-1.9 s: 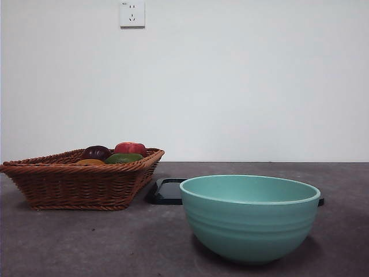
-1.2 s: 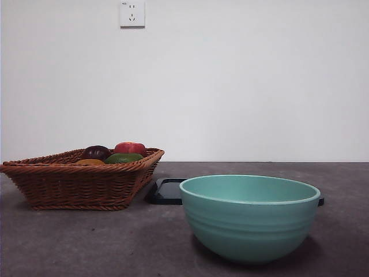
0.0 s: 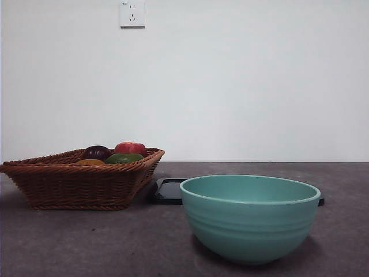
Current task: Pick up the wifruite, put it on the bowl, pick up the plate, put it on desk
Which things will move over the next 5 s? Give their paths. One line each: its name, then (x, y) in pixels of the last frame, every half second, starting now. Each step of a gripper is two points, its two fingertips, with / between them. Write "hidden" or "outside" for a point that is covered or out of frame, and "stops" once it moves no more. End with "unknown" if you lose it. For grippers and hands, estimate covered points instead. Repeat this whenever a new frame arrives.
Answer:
orange fruit: (90, 172) (90, 172) (90, 172) (90, 172) (90, 172) (90, 172) (90, 172) (88, 172) (83, 121) (125, 58) (223, 72)
left gripper: outside outside outside (0, 49)/(16, 25) (35, 82)/(86, 65) (62, 152)/(117, 149) (65, 174)/(114, 173) (72, 175)/(105, 174) (67, 117)/(104, 120) (101, 54)/(151, 53) (192, 75)/(256, 61)

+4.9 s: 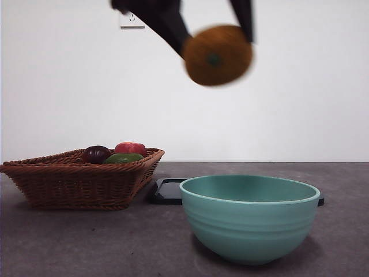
orange fruit: (218, 55) (254, 185) (251, 215) (250, 214) (249, 217) stops
left gripper: (187, 59)/(251, 43) (224, 185)/(290, 188) (223, 211)/(285, 214) (222, 177)/(322, 176) outside outside outside outside outside outside outside
right gripper: outside outside outside outside outside outside outside outside (281, 9)/(345, 66) (291, 145)/(360, 156) (291, 180)/(327, 183)

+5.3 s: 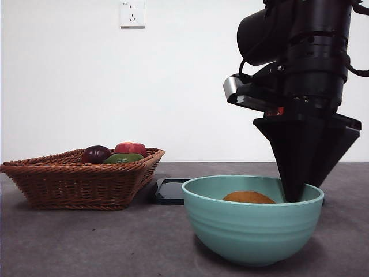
orange fruit: (248, 218) (248, 217) hidden (225, 163) (227, 173) hidden hidden hidden hidden hidden hidden
teal bowl: (253, 219) (252, 217) (238, 142) (227, 159) (226, 172) (227, 175) stops
right gripper: (292, 202)/(306, 199) (289, 201)/(298, 198) (270, 129)/(276, 128) (255, 150)/(259, 150) (254, 162)/(258, 161) (247, 149)/(290, 152) (293, 17)/(349, 29) outside outside outside outside

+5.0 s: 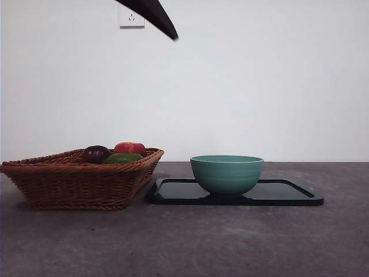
orange fruit: hidden hidden hidden hidden (227, 168) (229, 143) (225, 63) (198, 10) (115, 28) (76, 93) (88, 138)
left gripper: (176, 39)/(222, 0) (198, 96)/(259, 80) (205, 146)/(255, 148) (206, 155)/(255, 157) (209, 169)/(248, 170) (213, 144)/(245, 145) (209, 68)/(241, 64) (181, 18)/(215, 8) (94, 26)/(135, 31) (55, 96)/(97, 97) (66, 143)/(109, 141)

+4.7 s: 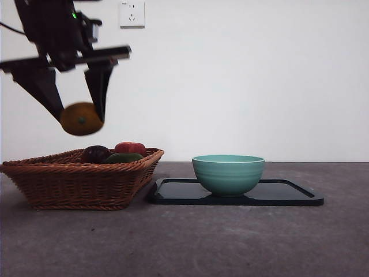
orange fruit: (82, 119) (92, 150) (98, 171) stops
left gripper: (64, 125)/(102, 122) (66, 155)/(113, 154) (64, 147)/(118, 143) (52, 75)/(110, 54) outside outside outside outside outside outside outside
right gripper: outside outside outside outside outside outside outside (262, 0)/(296, 33) (237, 115)/(286, 129) (239, 158)/(278, 164) (256, 168)/(266, 170)

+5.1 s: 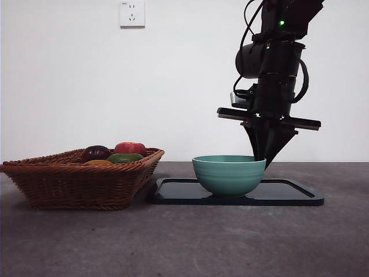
teal bowl: (229, 175) (255, 115) (239, 140) (240, 201) (243, 211) (249, 215) stops
right gripper: (259, 169)/(264, 170) (288, 105)/(293, 105) (278, 127)/(284, 126) (280, 183)/(288, 181) (283, 195)/(291, 193) (297, 109)/(355, 126) outside outside outside outside outside

